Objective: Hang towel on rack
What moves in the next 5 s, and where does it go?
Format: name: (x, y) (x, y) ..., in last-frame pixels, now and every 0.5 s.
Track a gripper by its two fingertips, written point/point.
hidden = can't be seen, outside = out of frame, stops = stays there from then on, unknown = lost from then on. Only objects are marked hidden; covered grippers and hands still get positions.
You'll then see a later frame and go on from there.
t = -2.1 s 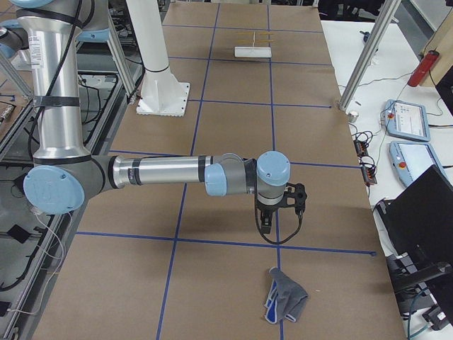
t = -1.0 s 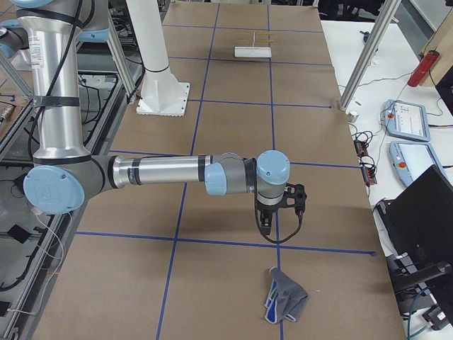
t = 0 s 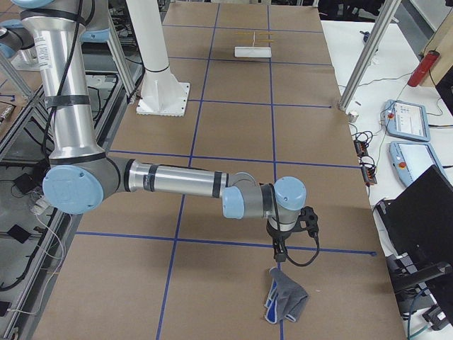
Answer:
gray and blue towel: (286, 296) (286, 296) (286, 296) (286, 296) (286, 296) (286, 296) (302, 267) (320, 233) (307, 185) (275, 128) (254, 88)
robot's left gripper: outside/(260, 3) outside/(260, 3) outside/(261, 3) outside/(261, 3) outside/(261, 2) outside/(261, 2) outside/(261, 2) outside/(261, 2) outside/(263, 2) (278, 9)/(279, 13) (276, 39)/(282, 41)
robot's right gripper: (272, 231)/(276, 256) (283, 254)/(291, 279) (279, 260)/(287, 284) (273, 270)/(282, 294) (273, 275)/(282, 298) (279, 282)/(282, 289) (302, 275)/(302, 276) (324, 221)/(324, 222) (298, 137)/(299, 138) (262, 92)/(263, 93) (248, 77)/(249, 77)

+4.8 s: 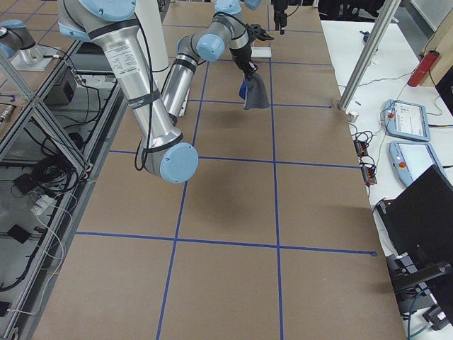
gray and blue towel: (254, 91) (253, 83) (253, 81) (252, 79) (251, 78) (250, 77) stops
robot's left gripper: (278, 30)/(282, 34) (272, 55)/(279, 55) (260, 74)/(268, 72) (253, 80)/(262, 77) (255, 81)/(263, 79) (258, 82)/(263, 81) (263, 80)/(263, 80) (262, 81)/(265, 80) (262, 83)/(264, 82) (259, 83)/(267, 81) (257, 85)/(264, 83)
robot's right gripper: (250, 80)/(251, 80) (247, 71)/(247, 71) (246, 66)/(246, 66) (246, 65)/(246, 66) (243, 64)/(244, 64) (242, 63)/(243, 64) (241, 64)/(242, 64) (241, 62)/(241, 63) stops

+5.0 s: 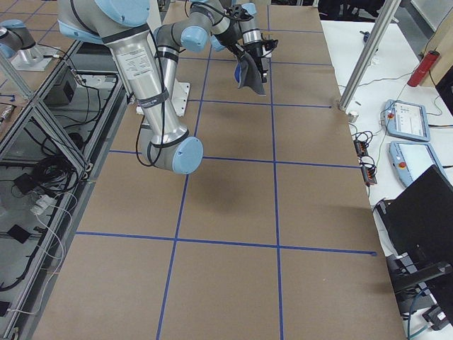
gray and blue towel: (249, 74) (250, 75) (252, 72) (256, 63) (259, 53) (259, 45) (258, 37) stops
robot's left gripper: (257, 85)/(264, 83) (260, 86)/(263, 85) (267, 80)/(267, 80) (275, 67)/(275, 66) (274, 42)/(275, 41) (272, 28)/(272, 28) (269, 21)/(269, 21) (264, 18)/(264, 18) (264, 20)/(264, 20) (270, 23)/(270, 23) (270, 27)/(270, 27)
robot's right gripper: (242, 60)/(243, 61) (241, 60)/(242, 61) (238, 61)/(239, 62) (229, 73)/(236, 78) (235, 89)/(243, 100) (252, 110)/(258, 124) (263, 123)/(266, 140) (268, 133)/(272, 151) stops

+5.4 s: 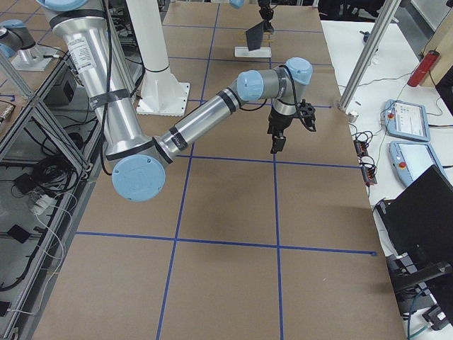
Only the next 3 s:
robot's left gripper: (268, 27)/(270, 27) (263, 19)/(267, 22) (261, 3)/(264, 8) outside outside stops
robot's right gripper: (269, 135)/(273, 153) (266, 141)/(269, 160) (266, 145)/(268, 164) (265, 156)/(266, 176) (254, 178)/(255, 201) (248, 208)/(249, 233) (249, 211)/(251, 236)

